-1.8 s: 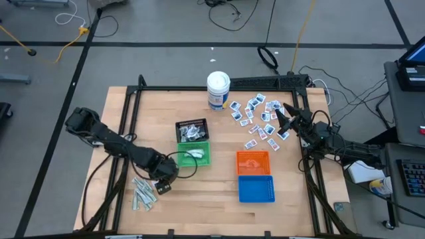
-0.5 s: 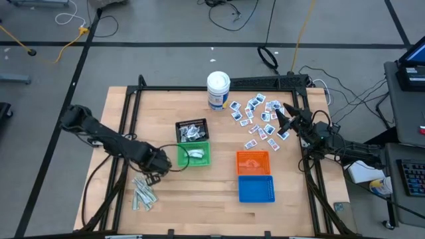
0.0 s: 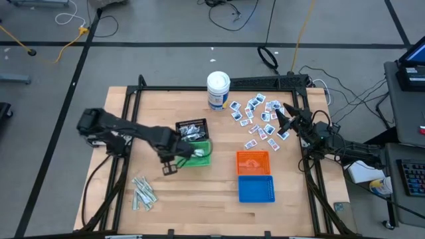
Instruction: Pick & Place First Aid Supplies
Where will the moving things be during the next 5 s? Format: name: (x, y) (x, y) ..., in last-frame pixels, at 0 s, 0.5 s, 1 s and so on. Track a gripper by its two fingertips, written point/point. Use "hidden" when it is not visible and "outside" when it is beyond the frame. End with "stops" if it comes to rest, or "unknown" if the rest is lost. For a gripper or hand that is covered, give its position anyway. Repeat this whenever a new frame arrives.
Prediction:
pale green sachet: (150, 195) (150, 195) (150, 195) (150, 195) (150, 195) hidden hidden hidden hidden hidden (161, 165)
robot's left gripper: (166, 157)/(166, 157) (183, 155)/(183, 155) (193, 154)/(193, 156) (191, 151)/(194, 162) (193, 153)/(188, 166) (176, 173)/(169, 186) (159, 186)/(150, 198) (159, 189)/(150, 202) (161, 190)/(156, 198) (160, 190)/(160, 190) (162, 169)/(162, 169)

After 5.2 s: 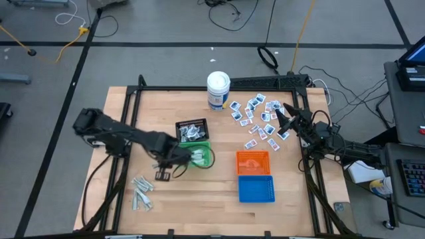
pale green sachet: (161, 165) (180, 158) (192, 154) (195, 153) hidden hidden (193, 155) stops
robot's left gripper: (169, 163)/(169, 163) (186, 154)/(186, 154) (199, 151)/(199, 151) (202, 146)/(203, 155) (199, 144)/(205, 153) (184, 158)/(194, 163) (157, 172)/(168, 176) (148, 180)/(159, 183) (142, 181)/(153, 182) (148, 182)/(157, 184) (158, 182)/(159, 182)

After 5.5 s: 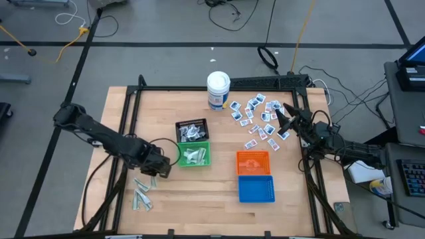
pale green sachet: (153, 180) (169, 168) (185, 157) (189, 155) (190, 155) hidden hidden hidden (191, 155) stops
robot's left gripper: (155, 175)/(155, 175) (158, 165)/(158, 165) (186, 152)/(186, 152) (195, 150)/(195, 150) (194, 145)/(195, 149) (187, 150)/(190, 160) (171, 155)/(172, 169) (152, 164)/(150, 179) (144, 174)/(141, 188) (145, 175)/(142, 187) (146, 181)/(146, 181)

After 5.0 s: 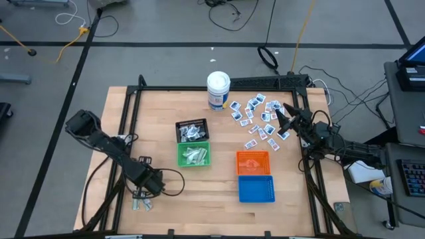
robot's left gripper: (146, 181)/(146, 181) (144, 173)/(144, 173) (154, 164)/(154, 164) (181, 156)/(181, 156) (193, 154)/(193, 154) (193, 153)/(194, 157) (184, 151)/(186, 164) (177, 161)/(175, 175) (159, 173)/(153, 188) (147, 179)/(141, 194) (144, 183)/(139, 197)

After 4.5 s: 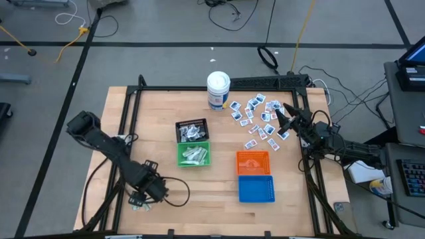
robot's left gripper: (147, 179)/(141, 194) (144, 183)/(139, 197) (142, 185)/(138, 193) (138, 190)/(138, 190) (139, 182)/(139, 182) (164, 166)/(164, 166) (186, 148)/(186, 148) (187, 152)/(187, 152) (187, 146)/(190, 152) (179, 145)/(192, 151) (151, 176)/(166, 179)

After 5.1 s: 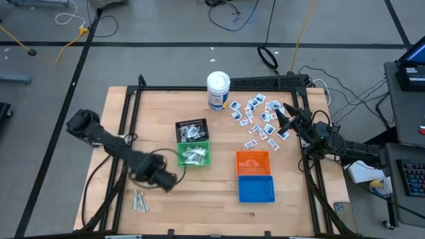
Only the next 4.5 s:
robot's left gripper: (149, 180)/(164, 183) (135, 196)/(151, 198) (139, 201)/(152, 202) (142, 203)/(151, 204) (146, 203)/(146, 203) (142, 196)/(143, 196) (152, 185)/(152, 185) (174, 161)/(174, 161) (184, 153)/(184, 153) (191, 152)/(191, 153)

